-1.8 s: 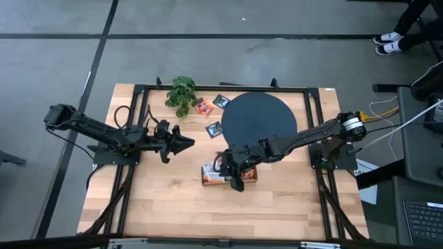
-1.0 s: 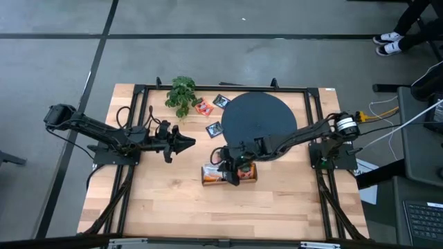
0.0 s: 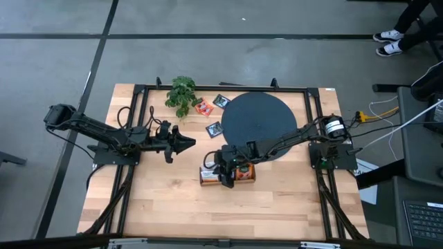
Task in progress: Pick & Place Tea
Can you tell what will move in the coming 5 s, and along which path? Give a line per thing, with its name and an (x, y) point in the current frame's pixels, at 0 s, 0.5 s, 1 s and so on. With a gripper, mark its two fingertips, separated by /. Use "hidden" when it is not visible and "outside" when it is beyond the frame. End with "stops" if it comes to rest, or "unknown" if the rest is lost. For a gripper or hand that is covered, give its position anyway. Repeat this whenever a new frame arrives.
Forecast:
robot's right gripper: (213, 174)/(213, 173) (214, 174)/(215, 170) (219, 166)/(220, 163) (224, 173)/(224, 173) (223, 174)/(223, 174) (219, 169)/(219, 169) (223, 164)/(223, 164) (221, 168)/(221, 168) (224, 175)/(224, 175) (223, 177)/(223, 177) (216, 171)/(216, 171)

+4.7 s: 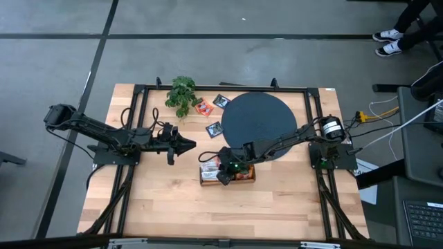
robot's left gripper: (196, 144)/(196, 146) (196, 144)/(196, 146) (196, 145)/(196, 147) (198, 146)/(198, 148) (210, 138)/(210, 138) (213, 127)/(213, 127) (213, 131)/(213, 131) (206, 135)/(206, 135) (207, 136)/(207, 136) (211, 132)/(211, 132) (208, 136)/(208, 136)
robot's right gripper: (222, 174)/(222, 174) (212, 170)/(212, 170) (216, 172)/(216, 172) (221, 158)/(221, 157) (232, 140)/(232, 140) (235, 93)/(236, 93) (235, 67)/(235, 67) (231, 110)/(231, 109) (233, 128)/(234, 127) (229, 128)/(230, 127) (222, 133)/(226, 130)

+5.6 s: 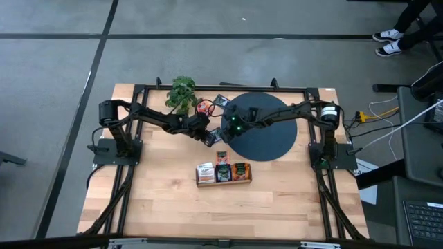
dark blue tea packet: (215, 136) (216, 137) (216, 139) (216, 140) (216, 140) (215, 137) (213, 136) (217, 144) (226, 159) (226, 164) (224, 170)
robot's left gripper: (209, 141)/(209, 141) (210, 141)/(210, 141) (210, 144)/(210, 144) (212, 143)/(212, 143) (212, 143)/(212, 143) (208, 142)/(208, 142) (200, 139)/(200, 139) (193, 136)/(193, 136) stops
robot's right gripper: (222, 137)/(227, 134) (221, 137)/(225, 134) (222, 141)/(227, 138) (221, 144)/(226, 141) (223, 144)/(224, 143) (223, 140)/(223, 140) (217, 138)/(217, 138) (223, 136)/(223, 136) (233, 155)/(233, 155) (233, 161)/(233, 161) (230, 167)/(230, 167)

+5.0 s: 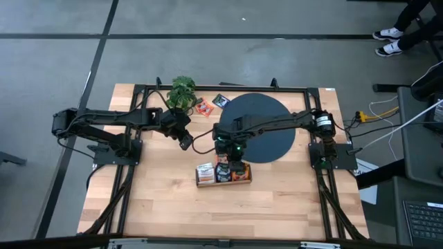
robot's left gripper: (193, 138)/(193, 138) (193, 138)/(193, 138) (193, 138)/(193, 138) (193, 138)/(193, 138) (198, 134)/(198, 134) (208, 123)/(208, 123) (210, 108)/(210, 108) (208, 107)/(208, 107) (208, 104)/(208, 104) (207, 103)/(207, 103) (204, 106)/(204, 106)
robot's right gripper: (230, 167)/(230, 167) (230, 171)/(230, 171) (228, 174)/(228, 171) (228, 166)/(227, 161) (228, 159)/(227, 154) (230, 143)/(229, 138) (225, 127)/(225, 121) (229, 115)/(231, 110) (239, 114)/(241, 109) (254, 98)/(257, 93) (257, 95)/(261, 90)

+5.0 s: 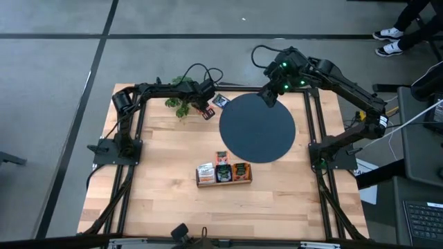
pink tea packet: (204, 107) (204, 110) (201, 120) (198, 137) (196, 139) (195, 140) (195, 140) (195, 139) (198, 137) (201, 136) (201, 136)
pink tea packet: (205, 109) (205, 111) (203, 122) (202, 141) (203, 146) (203, 147) (203, 147) (203, 149) (203, 152) stops
robot's left gripper: (204, 106)/(204, 106) (202, 112)/(202, 112) (197, 123)/(197, 123) (199, 146)/(199, 146) (195, 141)/(195, 142) (192, 142)/(192, 142) (188, 144)/(188, 145) (189, 145)/(189, 145) (195, 143)/(196, 143) stops
robot's right gripper: (257, 95)/(261, 90) (257, 95)/(260, 90) (257, 95)/(260, 90) (257, 98)/(260, 94) (262, 99)/(265, 94) (237, 125)/(239, 122) (221, 136)/(224, 133) (219, 141)/(222, 139) (209, 141)/(212, 139) (209, 140)/(212, 139) (206, 138)/(210, 136)

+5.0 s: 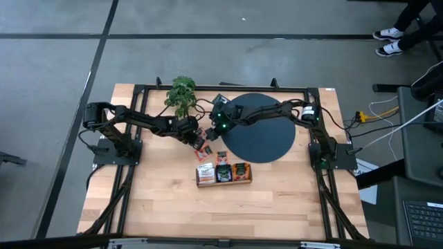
pink tea packet: (201, 136) (201, 136) (201, 136) (201, 136) (203, 138) (202, 140) (201, 143) (197, 141) (192, 137) (194, 142) (200, 153)
robot's left gripper: (199, 142)/(199, 142) (198, 142)/(198, 142) (199, 141)/(199, 141) (199, 141)/(199, 141) (197, 140)/(199, 141) (189, 131)/(193, 135) (190, 134)/(194, 136) (189, 136)/(192, 139) (192, 135)/(193, 136) (193, 142)/(193, 142) (200, 151)/(200, 151)
robot's right gripper: (206, 138)/(210, 136) (207, 137)/(210, 135) (207, 138)/(208, 137) (207, 138)/(207, 137) (209, 141)/(209, 141) (209, 142)/(209, 142) (208, 143)/(208, 143) (204, 142)/(204, 142) (200, 138)/(200, 138) (201, 139)/(201, 139) (210, 140)/(210, 139)

